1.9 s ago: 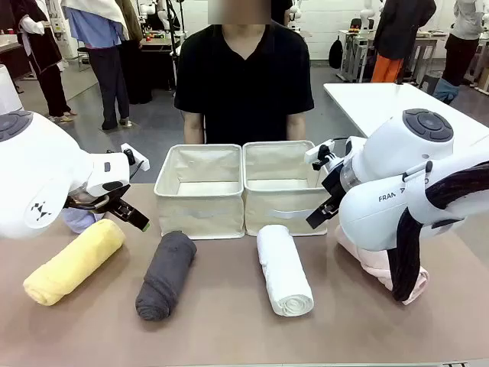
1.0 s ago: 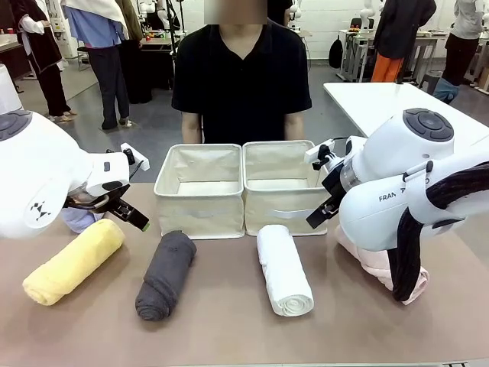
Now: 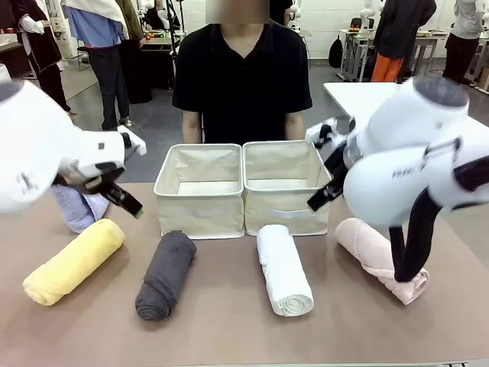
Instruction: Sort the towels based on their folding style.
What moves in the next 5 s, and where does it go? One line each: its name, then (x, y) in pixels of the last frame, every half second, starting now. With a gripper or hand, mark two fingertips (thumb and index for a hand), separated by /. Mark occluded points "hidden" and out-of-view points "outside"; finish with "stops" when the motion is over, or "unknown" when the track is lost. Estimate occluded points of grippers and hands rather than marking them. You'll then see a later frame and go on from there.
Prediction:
white rolled towel: (284, 270) (284, 270) (284, 270) (284, 270) (284, 270) (284, 270) (284, 270) (284, 270) (282, 247) (279, 218) (272, 161)
hand on the right: outside outside outside outside outside (268, 119)/(268, 127) (269, 175)/(286, 190) (270, 232)/(304, 253) (267, 221)/(307, 248) (263, 194)/(306, 226) (268, 141)/(289, 186)
robot's left gripper: (139, 215)/(114, 199) (111, 135)/(84, 114) (112, 140)/(85, 119) (94, 132)/(80, 111) outside outside outside outside outside outside outside
robot's right gripper: (339, 191)/(312, 208) (349, 114)/(313, 132) (349, 120)/(313, 138) (378, 106)/(341, 118) (445, 69)/(421, 73) (473, 85)/(457, 82) (474, 97)/(459, 90) stops

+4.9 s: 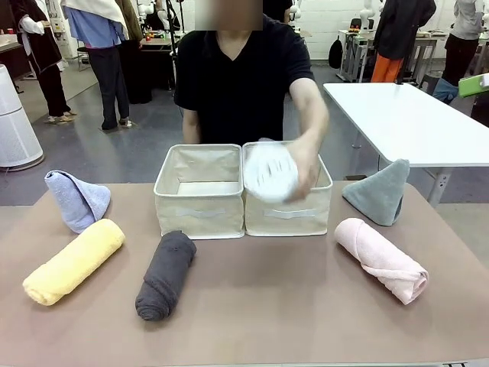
white rolled towel: (270, 171) (280, 120) (280, 171) (278, 177) stops
dark gray rolled towel: (166, 275) (166, 275) (166, 275) (166, 275) (166, 275) (166, 275) (166, 275) (166, 275) (166, 275) (166, 275) (161, 261)
light blue triangle-folded towel: (79, 201) (79, 201) (79, 201) (79, 201) (79, 201) (79, 201) (81, 203) (79, 204) (46, 176) (13, 144) (17, 135)
hand on the right: (264, 149)/(292, 199) (287, 111)/(276, 135) (273, 166)/(264, 182) (268, 176)/(261, 190) (318, 133)/(312, 141) (325, 120)/(319, 127) (318, 117)/(314, 124) (308, 108)/(309, 115) (271, 111)/(270, 119) (201, 164)/(201, 180) (164, 193)/(163, 217)
robot's left gripper: outside (39, 162)/(4, 154) (71, 176)/(36, 170) (72, 179)/(37, 174) (72, 183)/(37, 178) (78, 199)/(60, 198) (70, 197)/(66, 197) (68, 198)/(61, 198) (34, 168)/(27, 167) outside outside

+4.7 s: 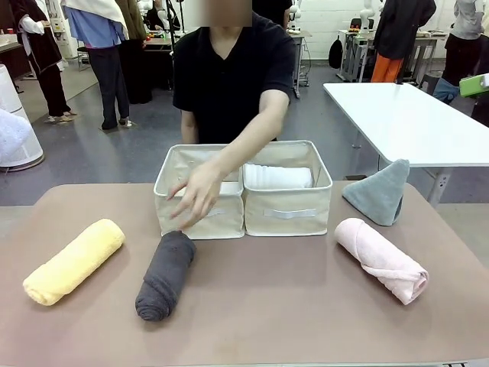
dark gray rolled towel: (166, 275) (158, 252) (150, 228) (141, 204) (216, 130) (278, 154) (280, 174) (282, 189) stops
light blue triangle-folded towel: (6, 136) (24, 135) (42, 133) (60, 131) (21, 166) (12, 178) (48, 143) (81, 115) (100, 119) (113, 123) (145, 136)
hand on the right: (168, 196)/(171, 217) (160, 190)/(158, 217) (153, 184)/(145, 217) (145, 178)/(131, 216) (223, 115)/(205, 128) (282, 138)/(268, 153) (280, 162)/(270, 175) (289, 173)/(283, 183) (335, 141)/(330, 150) outside outside
robot's left gripper: outside outside outside (26, 113)/(22, 110) outside outside outside (63, 94)/(63, 91) (74, 99)/(74, 96) (84, 99)/(85, 97) (133, 109)/(135, 106)

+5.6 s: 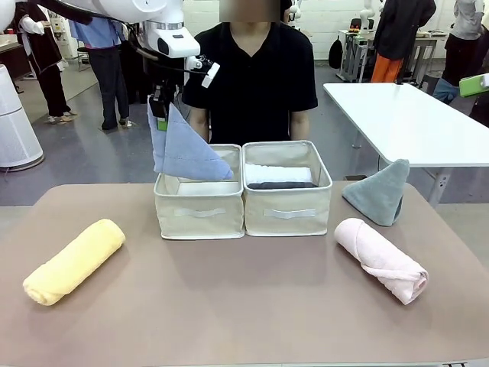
pink rolled towel: (381, 260) (381, 260) (381, 260) (381, 260) (381, 260) (380, 250) (374, 200) (368, 150) (293, 96) (278, 134) hidden
light blue triangle-folded towel: (183, 151) (195, 170) (187, 193) (184, 192) (182, 190) stops
hand on the left: outside outside outside outside outside (381, 204)/(393, 217) (365, 167)/(377, 189) (348, 130)/(360, 161) (277, 93)/(291, 111) (269, 125)/(281, 139) (281, 161)/(290, 175)
robot's left gripper: (163, 128)/(164, 125) (176, 149)/(178, 146) (174, 184)/(179, 180) (170, 184)/(181, 174) (168, 183)/(180, 173) (166, 183)/(180, 173) (158, 152)/(170, 140) (71, 103)/(75, 87) outside outside outside/(1, 108)

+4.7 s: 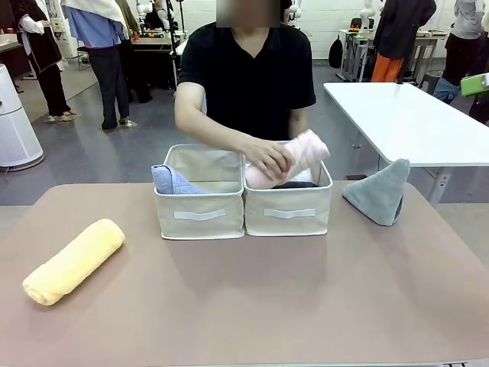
hand on the left: (281, 147)/(293, 164) (281, 170)/(289, 183) (271, 178)/(276, 187) (225, 125)/(224, 133) outside outside outside outside (155, 148)/(145, 148) (118, 187)/(101, 192) (92, 241)/(53, 247)
robot's left gripper: outside/(1, 109) outside/(1, 107) outside stops
robot's right gripper: (479, 96)/(461, 88) (479, 96)/(461, 88) (479, 96)/(461, 88) (479, 96)/(461, 88) (479, 96)/(461, 88) (479, 96)/(461, 88) (478, 95)/(460, 88) (439, 104)/(402, 110) (445, 128)/(407, 133) (442, 133)/(404, 139) (421, 156)/(387, 160)

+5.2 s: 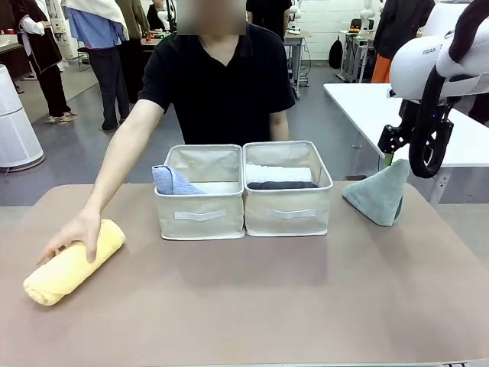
yellow rolled towel: (75, 261) (76, 260) (83, 244) (95, 187) (121, 125) (198, 100) (250, 118) (267, 147) (281, 171) stops
gray-green triangle-folded towel: (380, 194) (380, 194) (380, 194) (381, 193) (388, 165) (373, 122) (391, 114) (441, 127) (474, 135) (436, 125) (405, 116)
hand on the left: (91, 261)/(40, 263) (93, 264)/(49, 259) (96, 240)/(62, 244) (96, 172)/(89, 199) (103, 117)/(125, 138) (180, 96)/(205, 112) (242, 111)/(261, 131) (265, 139)/(283, 159) (284, 162)/(302, 182) outside outside
robot's right gripper: (425, 159)/(389, 162) (417, 177)/(390, 178) (411, 177)/(391, 177) (405, 176)/(399, 176) (416, 148)/(410, 149) (422, 80)/(415, 82) (457, 85)/(450, 86) outside outside outside/(485, 84) (447, 86)/(440, 88)

